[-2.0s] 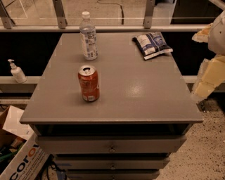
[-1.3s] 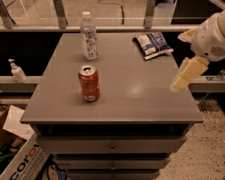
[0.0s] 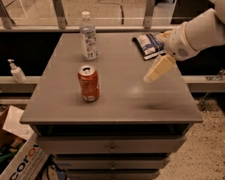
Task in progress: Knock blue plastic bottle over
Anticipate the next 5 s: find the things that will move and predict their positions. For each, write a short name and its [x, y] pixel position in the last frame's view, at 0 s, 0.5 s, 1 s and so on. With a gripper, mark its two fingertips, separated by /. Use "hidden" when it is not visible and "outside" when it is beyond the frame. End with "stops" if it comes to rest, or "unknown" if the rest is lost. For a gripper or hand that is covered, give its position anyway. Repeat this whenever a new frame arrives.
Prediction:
clear plastic water bottle: [89, 38] [89, 38] [89, 38] [89, 38] [89, 38] [89, 38] [89, 38] [87, 38] [84, 39] [91, 37] [99, 36]
robot gripper with yellow fingers: [146, 80]/[156, 37] [133, 76]/[145, 39] [120, 73]/[134, 41] [108, 67]/[124, 41] [98, 60]/[114, 37] [88, 52]/[105, 33] [81, 47]/[98, 28] [76, 44]/[89, 27] [73, 41]/[79, 31] [81, 39]/[87, 29] [89, 37]/[95, 27]

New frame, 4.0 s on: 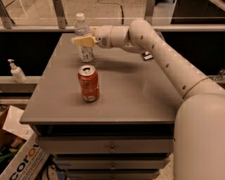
clear plastic water bottle: [84, 39] [91, 37] [99, 36] [110, 35] [117, 40] [120, 47] [120, 54] [118, 56] [115, 57] stops
robot gripper with yellow fingers: [73, 41]/[79, 31] [81, 39]/[87, 29] [89, 37]/[95, 27] [101, 40]/[105, 28] [109, 47]/[111, 33] [114, 56]/[112, 38] [115, 64]/[111, 44] [115, 67]/[109, 47] [114, 69]/[107, 49] [113, 69]/[106, 49] [113, 69]/[105, 49]

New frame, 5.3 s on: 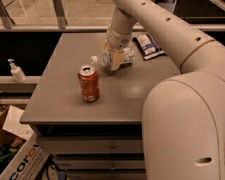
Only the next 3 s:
clear plastic water bottle: [114, 58] [117, 64] stops
robot gripper with yellow fingers: [113, 70]/[104, 49] [120, 74]/[101, 45] [124, 75]/[103, 43] [128, 74]/[111, 40] [134, 74]/[123, 38] [142, 77]/[137, 44] [149, 82]/[152, 53]

